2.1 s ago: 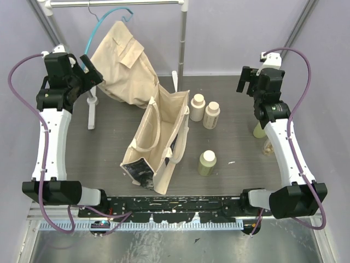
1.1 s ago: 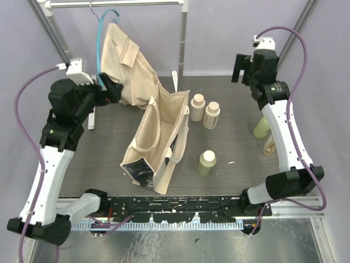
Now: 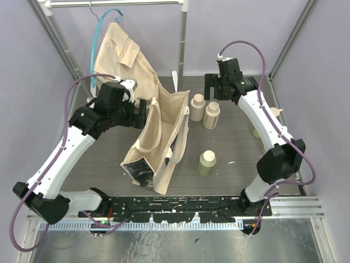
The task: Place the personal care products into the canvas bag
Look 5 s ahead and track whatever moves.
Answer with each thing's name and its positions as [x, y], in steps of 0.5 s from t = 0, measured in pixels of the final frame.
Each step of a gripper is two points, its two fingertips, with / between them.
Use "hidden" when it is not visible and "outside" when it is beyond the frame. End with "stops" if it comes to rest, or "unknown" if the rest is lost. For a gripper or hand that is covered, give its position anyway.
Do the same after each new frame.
canvas tote bag: [157, 140] [157, 140] [157, 140] [158, 139] [158, 138] [153, 137] [153, 137] [155, 136] [153, 137] [151, 137] [149, 139]
beige bottle with label: [211, 116] [211, 116] [211, 116] [211, 116] [212, 114] [215, 102] [205, 73] [180, 70] [168, 88] [168, 101] [169, 110]
left gripper: [143, 100]/[132, 100] [141, 97]/[129, 98] [144, 103]/[140, 103] [146, 104]/[142, 104] [145, 105]/[142, 105] [139, 104]/[135, 104] [141, 104]/[137, 104] [143, 103]/[139, 103] [141, 103]/[138, 103] stops
right gripper: [207, 100]/[218, 100] [204, 105]/[215, 104] [203, 110]/[217, 108] [203, 113]/[220, 110] [205, 112]/[220, 110] [207, 100]/[222, 98] [202, 74]/[215, 77] [180, 70]/[194, 76] [166, 85]/[181, 85] [164, 99]/[177, 96] [164, 110]/[176, 105]

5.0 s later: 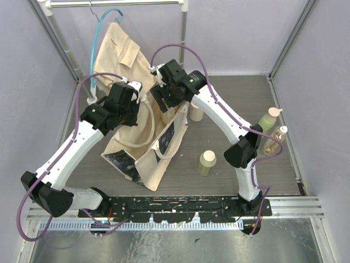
canvas tote bag: [149, 139] [153, 139] [155, 138] [155, 137] [156, 137] [157, 137] [158, 137] [158, 137] [157, 137] [152, 139] [151, 139]
beige bottle with label: [169, 110] [168, 116] [169, 117] [171, 123] [172, 124] [172, 126] [172, 126] [173, 125] [172, 126] [166, 128] [165, 128]
left gripper: [139, 102]/[136, 102] [137, 104]/[133, 104] [137, 105]/[134, 105] [137, 106]/[134, 106] [138, 107]/[135, 107] [139, 108]/[135, 108] [140, 108]/[137, 108] [139, 109]/[136, 109] [135, 110]/[132, 110] [130, 112]/[126, 112] [130, 112]/[127, 112]
right gripper: [164, 111]/[176, 106] [162, 118]/[174, 112] [164, 122]/[175, 116] [165, 129]/[176, 123] [165, 130]/[177, 124] [164, 128]/[177, 121] [168, 114]/[180, 109] [180, 103]/[192, 99] [193, 97]/[205, 96] [190, 98]/[205, 97] [190, 105]/[206, 103]

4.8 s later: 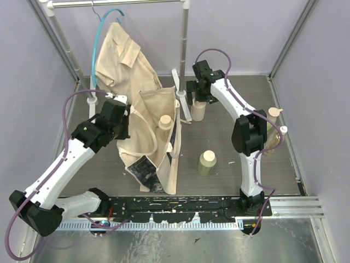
plain beige bottle: [198, 108] [198, 108] [199, 108] [205, 108] [199, 71] [168, 88] [165, 107] [165, 130] [167, 139] [167, 142] [167, 143]
right gripper: [190, 105]/[206, 102] [191, 107]/[205, 105] [192, 109]/[206, 106] [197, 110]/[211, 106] [195, 75]/[207, 78] [166, 92]/[180, 95] [160, 110]/[174, 105] [159, 133]/[171, 126] [162, 143]/[173, 136] [162, 145]/[174, 138] [162, 147]/[174, 140]

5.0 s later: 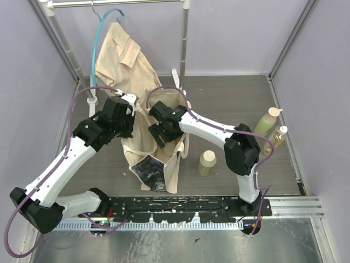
short green bottle with cream cap: [207, 163] [207, 163] [207, 163] [207, 163] [207, 163] [207, 163] [208, 154] [207, 105] [182, 102] [163, 112] [162, 132]
right gripper: [162, 147]/[174, 140] [156, 132]/[169, 124] [186, 102]/[201, 101] [198, 129]/[212, 127] [198, 154]/[214, 152] [198, 162]/[214, 159] [199, 154]/[214, 151] [196, 111]/[210, 110] [179, 109]/[192, 106] [161, 115]/[175, 111] [157, 132]/[171, 125]

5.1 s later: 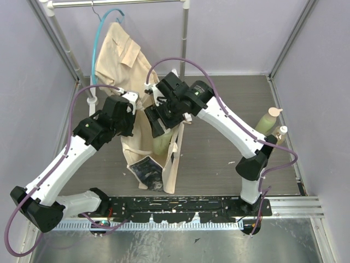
short green bottle with cream cap: [162, 138] [166, 147] [168, 149] [168, 149] [164, 155] stops
right gripper: [156, 136]/[170, 130] [160, 146]/[173, 139] [162, 151]/[174, 144] [160, 152]/[174, 146] [158, 145]/[172, 138] [194, 105]/[207, 103] [229, 94]/[242, 97] [250, 98]/[262, 102] [256, 106]/[270, 111] [256, 115]/[272, 119] [256, 117]/[273, 119]

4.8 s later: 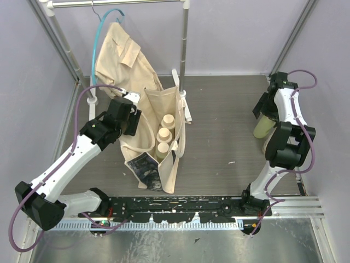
green pump bottle: [266, 124] [266, 124] [266, 123] [257, 108] [215, 85] [192, 85] [174, 88] [160, 109] [156, 125] [155, 139] [160, 155]
right gripper: [256, 117]/[273, 120] [258, 115]/[273, 118] [259, 115]/[273, 118] [254, 101]/[267, 106] [213, 79]/[228, 81] [189, 78]/[204, 80] [171, 81]/[187, 84] [157, 102]/[172, 103] [153, 117]/[168, 117] [151, 131]/[166, 130] [154, 157]/[167, 154]

